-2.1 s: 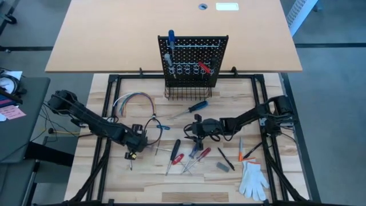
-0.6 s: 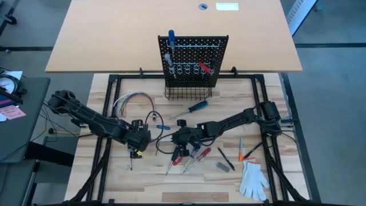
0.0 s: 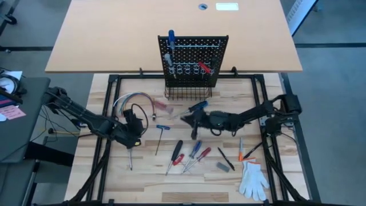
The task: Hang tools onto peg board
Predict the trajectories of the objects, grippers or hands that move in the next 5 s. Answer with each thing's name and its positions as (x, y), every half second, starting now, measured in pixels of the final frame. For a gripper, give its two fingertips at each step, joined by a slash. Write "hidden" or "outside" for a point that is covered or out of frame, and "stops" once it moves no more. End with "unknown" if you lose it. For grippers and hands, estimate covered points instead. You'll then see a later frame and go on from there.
large red-handled screwdriver: (167, 109) (176, 62) (178, 44) (178, 42) (178, 43) (178, 43) (179, 65) (181, 92) (181, 110) (180, 112) (182, 108)
robot's left gripper: (143, 120)/(145, 128) (154, 124)/(156, 132) (155, 124)/(157, 132) (155, 124)/(157, 132) (155, 124)/(157, 132) (155, 124)/(157, 132) (155, 124)/(157, 132) (159, 128)/(161, 137) (169, 112)/(171, 122) (188, 112)/(189, 122) (189, 115)/(189, 116)
robot's right gripper: (180, 118)/(180, 118) (179, 78)/(180, 78) (177, 62)/(177, 62) (178, 61)/(178, 60) (179, 59)/(179, 58) (178, 61)/(178, 61) (177, 66)/(177, 65) (183, 98)/(183, 97) (183, 114)/(183, 112) stops

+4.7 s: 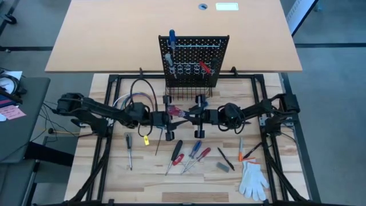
large red-handled screwdriver: (179, 113) (185, 105) (189, 101) (191, 104) (193, 106) (195, 108) (197, 110) (199, 111) (197, 94) (187, 56) (184, 41)
robot's left gripper: (189, 114)/(189, 120) (189, 110)/(189, 111) (185, 100)/(185, 100) (185, 102)/(185, 103) (188, 107)/(188, 108) (187, 112)/(187, 114) (188, 115)/(188, 116) (187, 115)/(187, 115) (187, 106)/(187, 106) (183, 71)/(183, 71) (182, 60)/(182, 60)
robot's right gripper: (182, 114)/(182, 113) (182, 112)/(182, 109) (182, 108)/(183, 98) (185, 109)/(186, 98) (184, 107)/(184, 101) (186, 107)/(187, 101) (186, 109)/(187, 101) (194, 111)/(197, 97) (204, 109)/(210, 96) stops

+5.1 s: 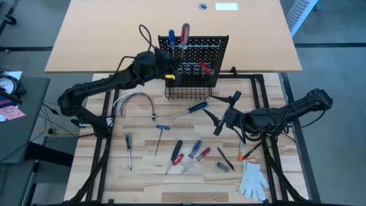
robot's left gripper: (183, 59)/(183, 59) (182, 55)/(182, 55) (184, 56)/(184, 56) (183, 59)/(184, 59) (183, 61)/(187, 65) (180, 64)/(184, 69) (177, 66)/(181, 71) (174, 101)/(177, 107) (170, 122)/(172, 127) (172, 117)/(174, 123) (172, 115)/(175, 121)
robot's right gripper: (204, 108)/(211, 95) (204, 108)/(211, 95) (204, 108)/(211, 95) (204, 108)/(211, 95) (204, 108)/(211, 95) (204, 108)/(211, 95) (204, 109)/(211, 95) (204, 110)/(210, 97) (198, 121)/(200, 108) (192, 128)/(194, 116) (193, 149)/(192, 138)

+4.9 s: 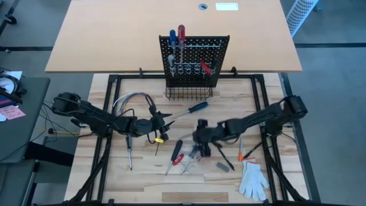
blue and clear-handled screwdriver: (192, 156) (193, 156) (194, 155) (193, 155) (189, 151) (194, 144) (195, 140) (193, 137) (192, 136) (192, 116) (193, 78)
black-handled screwdriver: (174, 156) (174, 156) (174, 156) (174, 156) (162, 148) (151, 139) stops
red T-handle hex key: (180, 161) (180, 160) (180, 160) (180, 160) (172, 144) (164, 131) stops
blue T-handle hex key: (161, 136) (161, 136) (161, 136) (161, 136) (157, 133) (154, 129) stops
robot's left gripper: (172, 115)/(175, 121) (171, 116)/(173, 122) (170, 119)/(172, 125) (171, 119)/(173, 124) (171, 119)/(173, 125) (172, 122)/(174, 128) (181, 137)/(181, 143) (182, 138)/(182, 141) (179, 137)/(179, 137) (183, 128)/(183, 128) (193, 86)/(193, 86)
robot's right gripper: (193, 145)/(192, 134) (192, 146)/(190, 135) (206, 152)/(204, 142) (203, 151)/(200, 142) (199, 149)/(197, 143) (205, 145)/(205, 141) (207, 139)/(207, 134) (207, 138)/(207, 133) (212, 140)/(211, 133) (210, 141)/(210, 134) (204, 139)/(204, 131)

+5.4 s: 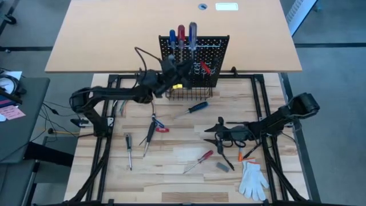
robot's left gripper: (194, 60)/(194, 60) (192, 55)/(192, 55) (190, 52)/(190, 52) (190, 54)/(191, 55) (190, 58)/(193, 60) (192, 69)/(197, 73) (193, 88)/(197, 94) (172, 116)/(174, 122) (176, 126)/(177, 133) (180, 128)/(181, 134) (180, 128)/(181, 134)
robot's right gripper: (203, 140)/(204, 131) (203, 140)/(204, 132) (203, 140)/(204, 132) (203, 140)/(204, 132) (204, 140)/(204, 132) (204, 140)/(204, 132) (204, 140)/(204, 132) (205, 151)/(203, 142) (206, 156)/(203, 149) (201, 152)/(199, 146) (201, 158)/(199, 149)

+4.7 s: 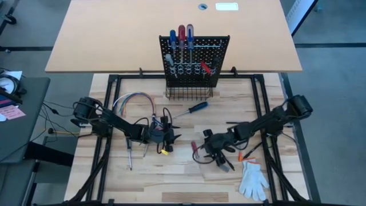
slim red-handled screwdriver: (197, 155) (196, 155) (195, 155) (193, 153) (198, 144) (206, 130) (206, 121) (203, 117) stops
robot's left gripper: (180, 128)/(181, 134) (180, 131)/(181, 137) (178, 135)/(179, 142) (177, 142)/(178, 149) (178, 145)/(179, 151) (178, 144)/(179, 151) (195, 142)/(195, 149) (204, 119)/(205, 127) (205, 123)/(204, 130) (207, 128)/(206, 135) (209, 129)/(208, 136)
robot's right gripper: (204, 157)/(201, 149) (202, 162)/(201, 153) (198, 165)/(199, 155) (196, 159)/(198, 157) (201, 148)/(202, 146) (216, 129)/(218, 127) (203, 127)/(204, 124) (203, 119)/(204, 116) stops

